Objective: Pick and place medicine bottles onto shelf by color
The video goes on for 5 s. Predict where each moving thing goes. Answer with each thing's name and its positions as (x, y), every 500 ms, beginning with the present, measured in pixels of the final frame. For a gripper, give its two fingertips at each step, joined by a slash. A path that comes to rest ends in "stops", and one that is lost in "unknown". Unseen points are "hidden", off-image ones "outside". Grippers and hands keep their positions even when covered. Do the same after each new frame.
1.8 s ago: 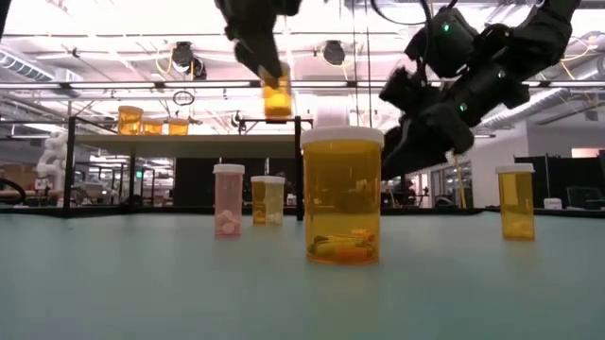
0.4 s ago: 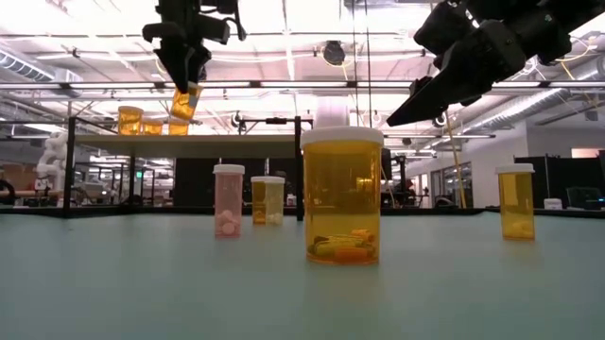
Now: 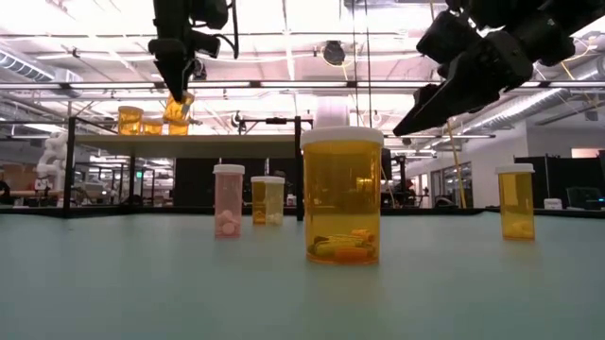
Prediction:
wide amber pill bottle: (178, 108) (173, 110) (162, 123) stops
robot's left gripper: (184, 105)/(180, 104) (174, 108)/(178, 108) (166, 125)/(170, 126) (168, 125)/(172, 125) (168, 125)/(173, 125) (166, 125)/(171, 125) (173, 111)/(181, 112) (193, 73)/(202, 65) (240, 68)/(239, 56) (257, 38)/(257, 18) (257, 15)/outside
robot's right gripper: (412, 120)/(395, 132) (412, 122)/(395, 133) (411, 122)/(395, 134) (411, 121)/(395, 134) (411, 121)/(395, 134) (411, 121)/(395, 134) (411, 121)/(395, 134) (411, 121)/(395, 134) (402, 108)/(390, 126) (393, 54)/(378, 91) (387, 43)/(372, 79)

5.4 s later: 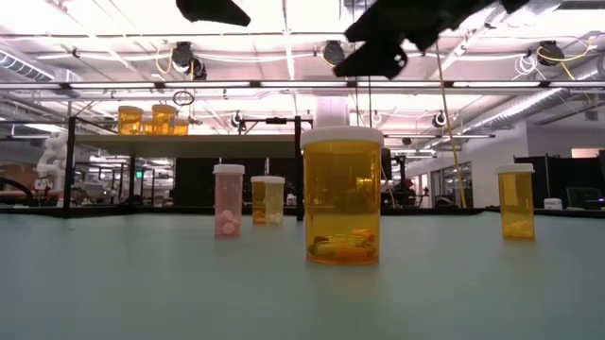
robot's left gripper: (251, 22)/outside (236, 30)/outside outside outside outside outside outside outside stops
robot's right gripper: (345, 38)/(336, 72) outside/(278, 23) outside/(307, 69) outside/(364, 74) (428, 135)/(380, 175) (419, 166)/(370, 192) (418, 185)/(360, 207) (405, 260)/(340, 256) (383, 270)/(337, 255) (363, 256)/(332, 248) (363, 254)/(333, 247)

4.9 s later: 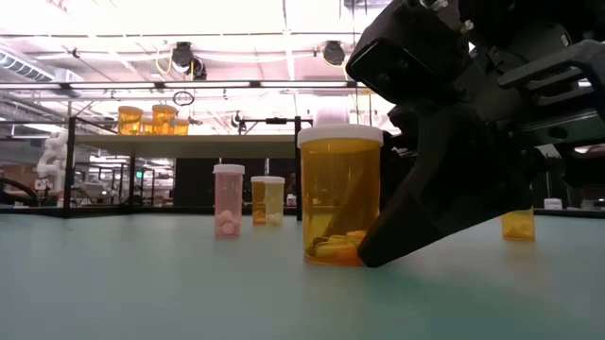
wide amber bottle with capsules: (340, 195) (338, 136) (337, 100) (334, 100) (326, 99) (326, 98) (323, 95) (320, 92) stops
robot's left gripper: outside outside (277, 30)/outside (284, 49)/(286, 24) (296, 59)/(300, 39) (313, 59)/(323, 35) (323, 68)/(334, 55) (320, 80)/(329, 67) stops
robot's right gripper: (362, 255)/(333, 247) (357, 156)/(332, 168) (346, 129)/(344, 134) (338, 127)/(340, 130) (327, 124)/(330, 127) (325, 120)/(328, 124) (322, 115)/(323, 119) stops

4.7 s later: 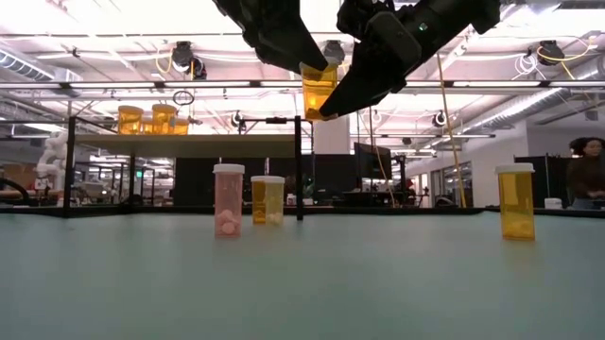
wide amber bottle with capsules: (320, 90) (320, 90) (308, 84) (279, 83) (250, 81) (231, 93) (219, 109) (216, 122) (215, 131) stops
robot's left gripper: (322, 77)/(326, 68) (322, 78)/(325, 70) (312, 71)/(314, 62) (273, 40)/(281, 30) (244, 73)/(254, 69) (230, 83)/(240, 80) (216, 107)/(228, 106) (212, 116)/(225, 115) (212, 127)/(225, 126) (209, 128)/(225, 127) (203, 110)/(220, 110)
robot's right gripper: (323, 112)/(324, 117) (323, 112)/(325, 117) (332, 109)/(340, 113) (387, 65)/(398, 64) (389, 56)/(400, 54) (390, 63)/(401, 59) (388, 61)/(401, 58) stops

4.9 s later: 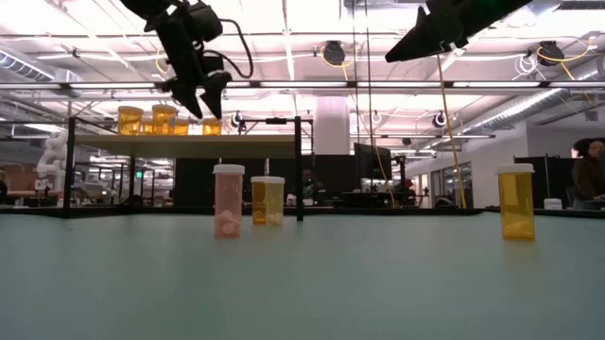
robot's left gripper: (203, 118)/(221, 119) (219, 82)/(233, 78) (252, 75)/(259, 65) (252, 136)/(266, 131) (249, 156)/(271, 154) (251, 150)/(277, 151) (251, 160)/(278, 164) (256, 175)/(283, 180) (257, 186)/(284, 189) (257, 189)/(276, 192) (259, 189)/(275, 192)
robot's right gripper: (387, 58)/(401, 58) (383, 57)/(395, 64) (381, 64)/(393, 70) (381, 65)/(393, 69) (382, 66)/(393, 69) (381, 68)/(392, 70) (380, 78)/(393, 76) stops

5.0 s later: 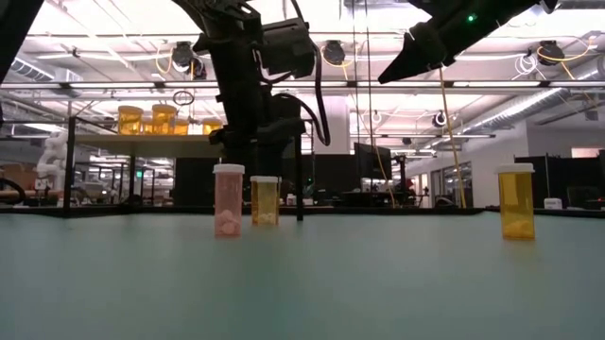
wide amber pill bottle: (265, 200) (267, 158) (261, 126) (243, 112) (224, 109) (211, 119) (201, 124) stops
robot's left gripper: (259, 189)/(275, 192) (262, 162)/(277, 162) (253, 110)/(266, 104) (236, 92)/(248, 85) (220, 105)/(231, 102) (204, 115)/(216, 115) (196, 118)/(208, 120) (192, 115)/(209, 119) (192, 78)/(212, 78) (169, 99)/(187, 102) (150, 108)/(165, 113)

